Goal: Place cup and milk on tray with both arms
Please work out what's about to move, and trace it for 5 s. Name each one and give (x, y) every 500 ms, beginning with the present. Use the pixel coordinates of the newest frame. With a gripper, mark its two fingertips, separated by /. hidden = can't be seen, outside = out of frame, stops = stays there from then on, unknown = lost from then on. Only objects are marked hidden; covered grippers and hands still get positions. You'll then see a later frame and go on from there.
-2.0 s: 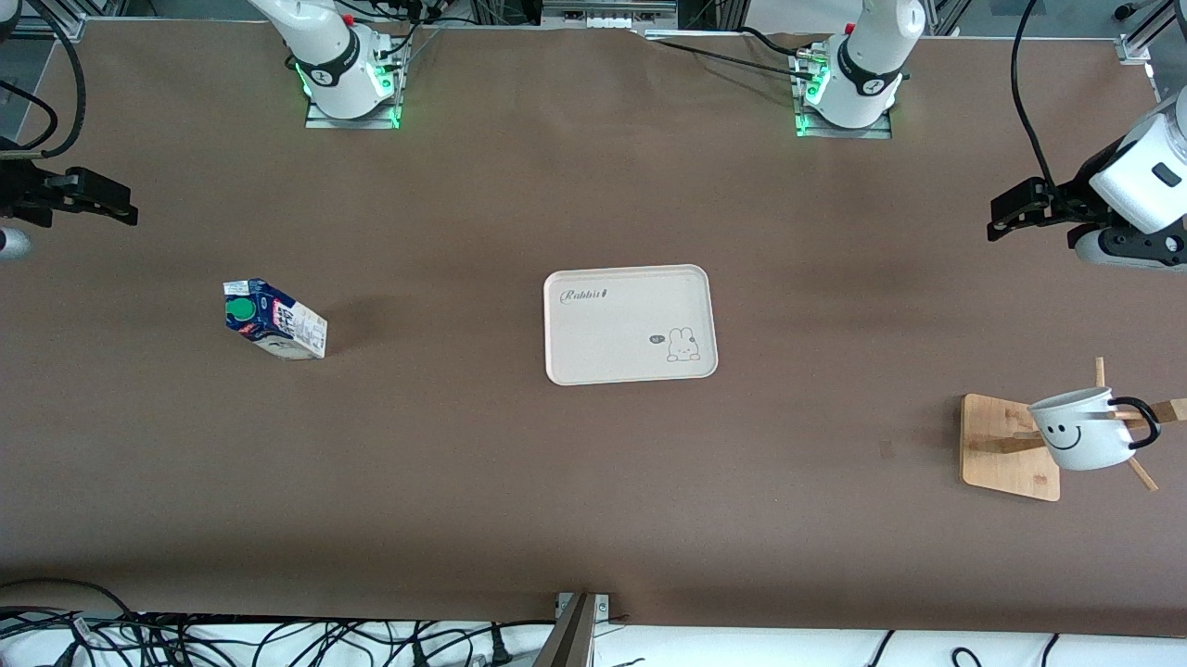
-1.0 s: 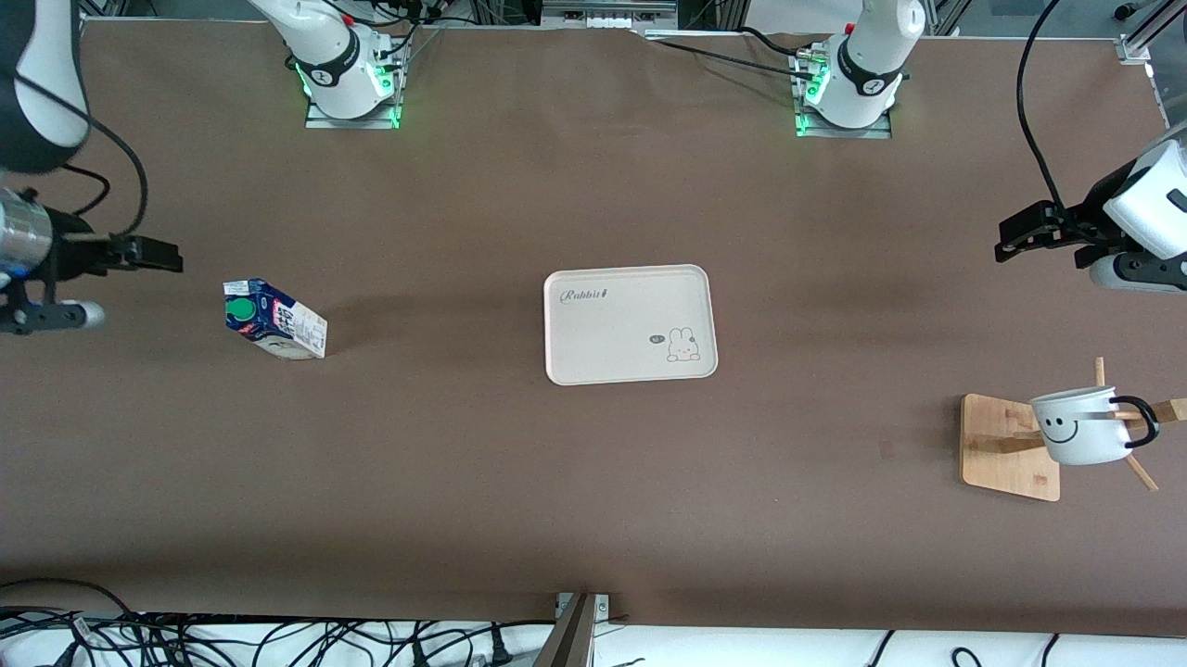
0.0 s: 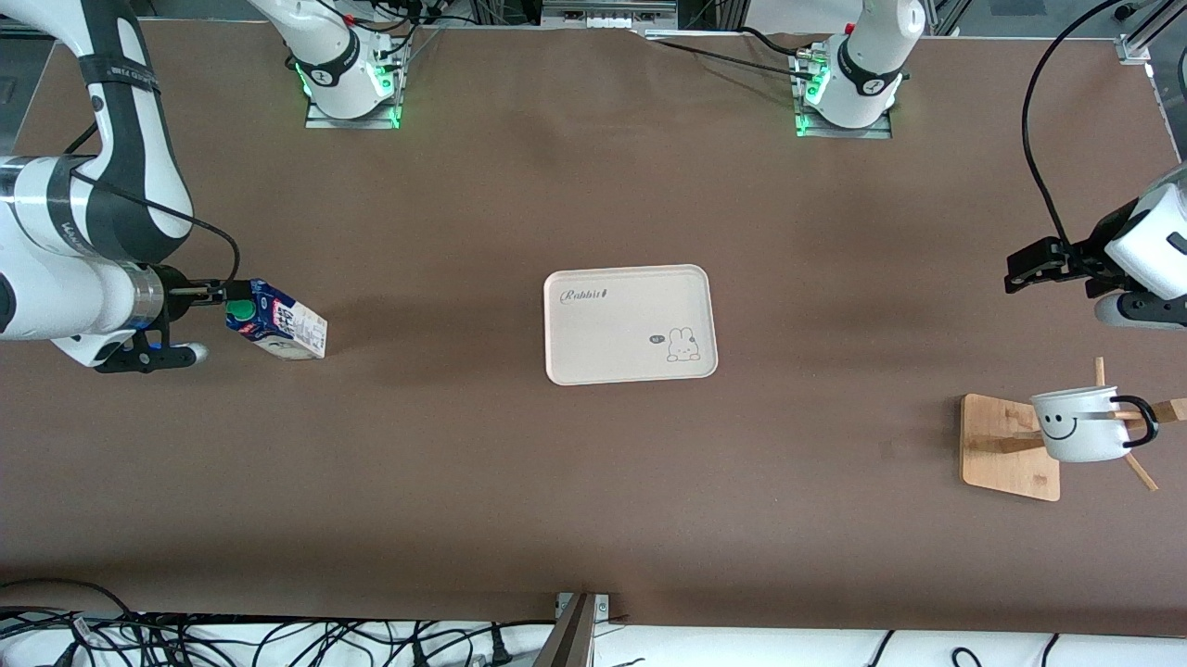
blue and white milk carton: (275, 321) (275, 321) (275, 321) (275, 321) (275, 321) (282, 321) (306, 321) (330, 321) (369, 318) (449, 308) (518, 300)
white smiley mug: (1087, 424) (1085, 422) (1085, 422) (1085, 422) (1085, 422) (1086, 423) (1088, 426) (1091, 428) (1089, 427) (1079, 417) (1053, 402)
robot's left gripper: (1009, 286)/(1084, 291) (985, 339)/(1055, 342) (983, 351)/(1047, 351) (989, 371)/(1056, 372) (994, 390)/(1063, 392) (1004, 396)/(1073, 398) (1026, 404)/(1058, 405) (1034, 406)/(1048, 406) (1041, 406)/(1047, 407) (1038, 395)/(1044, 395) (1022, 369)/(1028, 370)
robot's right gripper: (187, 296)/(246, 293) (195, 297)/(252, 294) (205, 301)/(261, 297) (213, 302)/(269, 297) (223, 302)/(268, 298) (232, 303)/(266, 299) (223, 316)/(260, 308) (235, 318)/(275, 307) (333, 296)/(374, 293) (415, 287)/(454, 288) (496, 279)/(533, 283)

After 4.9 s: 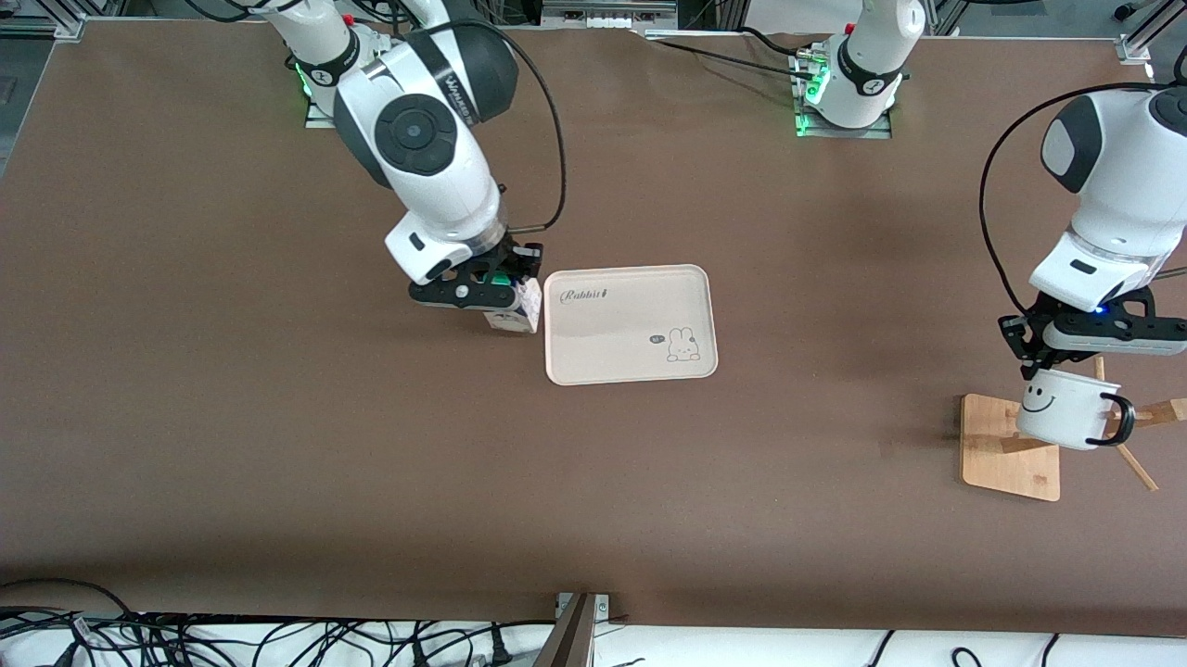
blue and white milk carton: (510, 300) (545, 300) (567, 304) (572, 310) (577, 311) stops
white smiley mug: (1070, 409) (997, 375) (941, 352) (931, 352) (931, 352) (924, 348) (887, 329) (823, 313) (723, 299) (688, 297) (685, 302)
robot's left gripper: (1027, 377)/(1034, 377) (974, 338)/(979, 339) (908, 315)/(913, 316) (905, 315)/(911, 316) (905, 315)/(911, 316) (905, 315)/(911, 316) (891, 306)/(897, 307) (794, 267)/(799, 269) (695, 257)/(699, 259) (668, 259)/(672, 260) (667, 268)/(671, 270)
robot's right gripper: (483, 279)/(520, 282) (534, 278)/(570, 282) (542, 290)/(577, 286) (550, 304)/(585, 299) (557, 308)/(591, 304) (565, 306)/(603, 301) (528, 306)/(590, 302) (341, 281)/(409, 286) (217, 291)/(283, 301) (96, 299)/(160, 305) (20, 254)/(96, 259)

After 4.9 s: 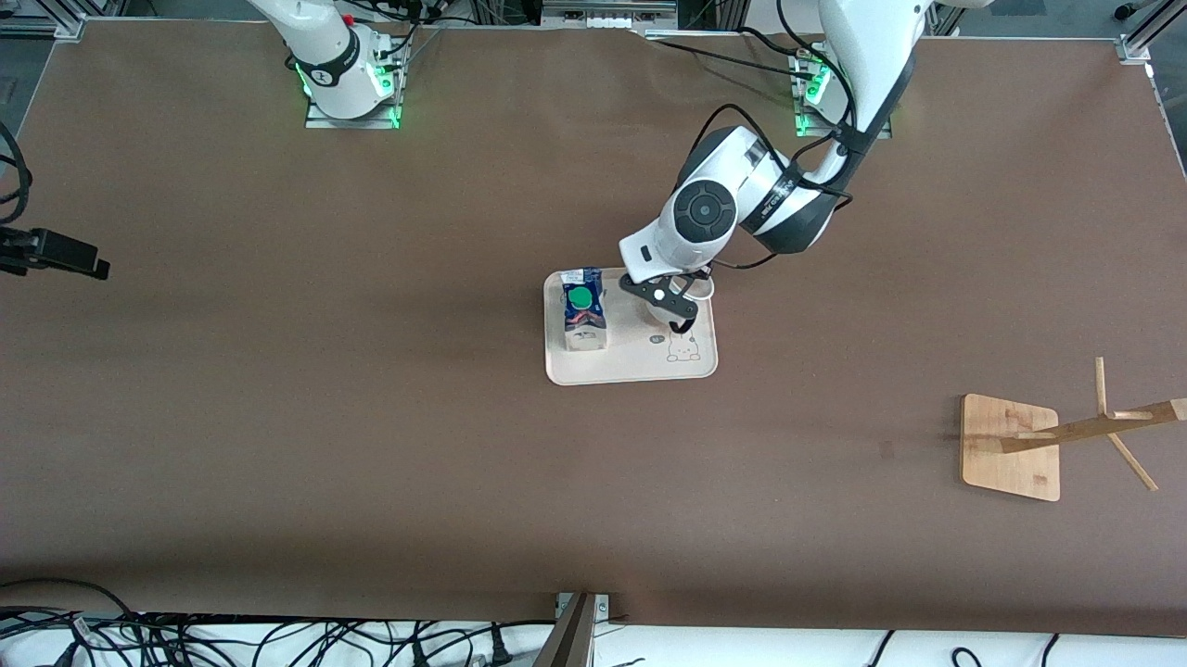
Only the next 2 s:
robot's left gripper: (665, 265)/(668, 267) (675, 274)/(679, 276) (669, 274)/(689, 281) (688, 285)/(740, 298) (823, 256)/(888, 262)
robot's right gripper: (30, 268)/(104, 272) (31, 230)/(107, 234) stops

